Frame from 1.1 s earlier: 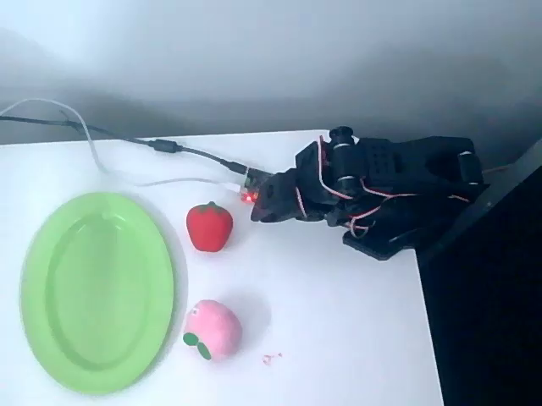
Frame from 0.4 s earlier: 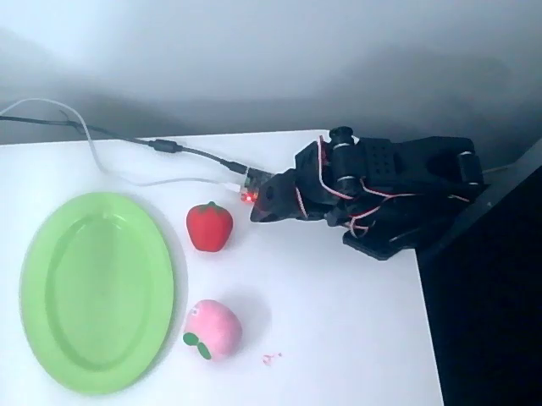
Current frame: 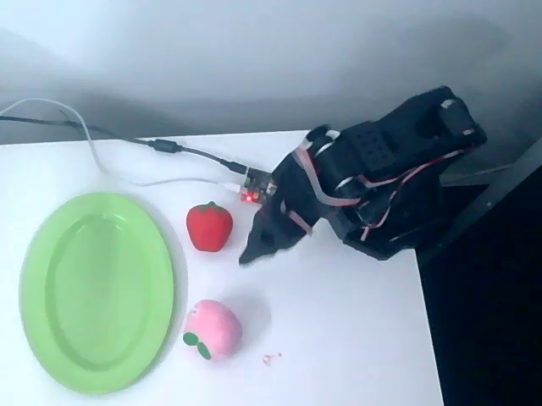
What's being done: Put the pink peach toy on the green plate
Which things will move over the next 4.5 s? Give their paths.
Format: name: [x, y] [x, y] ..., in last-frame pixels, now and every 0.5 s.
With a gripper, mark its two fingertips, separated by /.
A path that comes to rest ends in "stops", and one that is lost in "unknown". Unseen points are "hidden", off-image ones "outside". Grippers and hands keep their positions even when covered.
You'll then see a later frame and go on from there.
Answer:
pink peach toy: [213, 330] [213, 330] [201, 339] [215, 338] [140, 308] [98, 290] [102, 291] stops
gripper: [204, 269]/[204, 269] [162, 377]/[206, 373] [151, 398]/[194, 391] [169, 381]/[178, 380] [60, 281]/[70, 282] [36, 313]/[45, 312] [17, 291]/[90, 289] [73, 200]/[74, 201] [205, 230]/[205, 230] [246, 242]/[246, 242]

